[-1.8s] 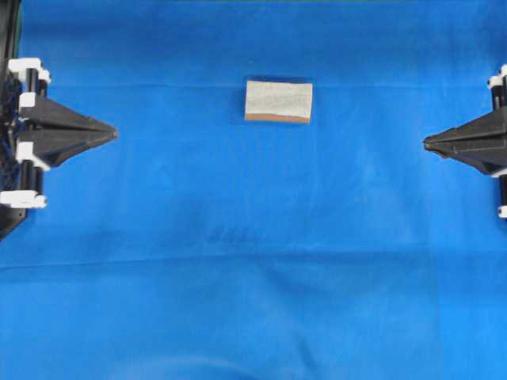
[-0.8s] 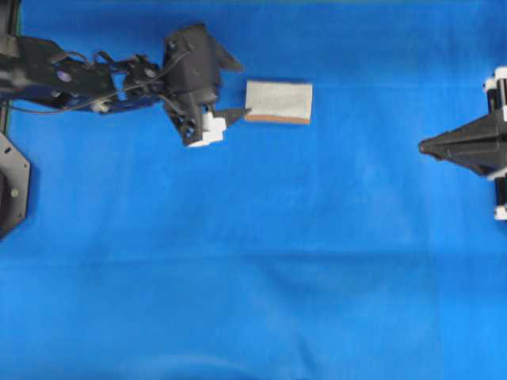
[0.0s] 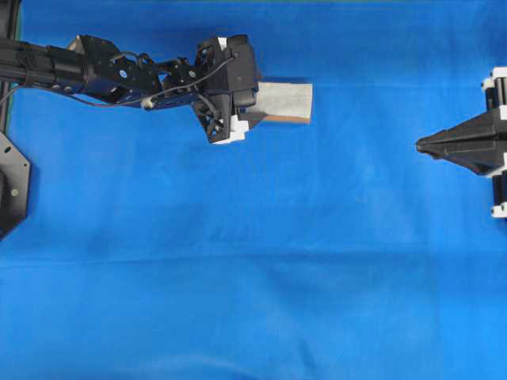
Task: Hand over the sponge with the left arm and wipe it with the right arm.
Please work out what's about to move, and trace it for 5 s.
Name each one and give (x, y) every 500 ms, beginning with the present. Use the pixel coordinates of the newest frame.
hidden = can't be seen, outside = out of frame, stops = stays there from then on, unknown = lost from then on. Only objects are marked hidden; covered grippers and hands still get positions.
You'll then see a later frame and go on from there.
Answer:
grey and orange sponge: (279, 101) (268, 95) (262, 106) (263, 130) (264, 141) (264, 141) (261, 142) (255, 144) (256, 143) (267, 142) (275, 143)
robot's left gripper: (253, 94) (247, 96) (238, 98) (234, 135) (234, 135) (234, 136) (233, 137) (233, 142) (232, 142) (174, 142) (150, 141)
robot's right gripper: (442, 143) (442, 142) (442, 140) (441, 134) (386, 132) (302, 123) (273, 138) (273, 138) (274, 137) (292, 135) (291, 144)

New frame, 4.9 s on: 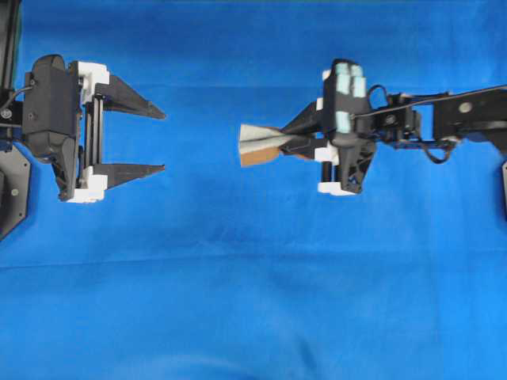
grey and orange sponge: (274, 145) (279, 131) (284, 117) (288, 104) (278, 136) (272, 180) (272, 184) (272, 192) (272, 200) (274, 188) (276, 170)
robot's right gripper: (292, 139) (291, 169) (296, 145) (306, 95) (297, 154) (292, 207) (297, 140) (302, 110) (294, 196) (293, 218) (294, 151)

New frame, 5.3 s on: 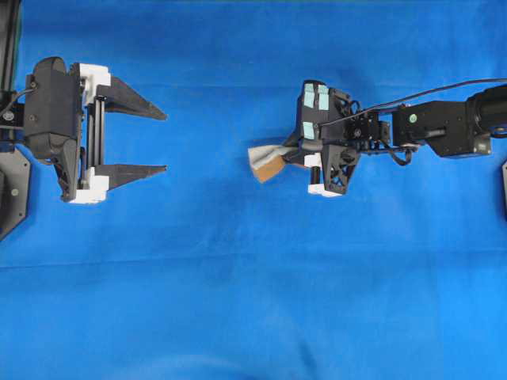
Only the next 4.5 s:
robot's left gripper: (151, 141) (151, 142) (151, 142) (151, 142) (151, 142) (148, 140) (88, 130) (47, 138) (52, 148) unknown
robot's right gripper: (294, 150) (294, 153) (293, 165) (302, 144) (323, 132) (325, 131) (394, 119) (474, 123) (472, 139) unknown

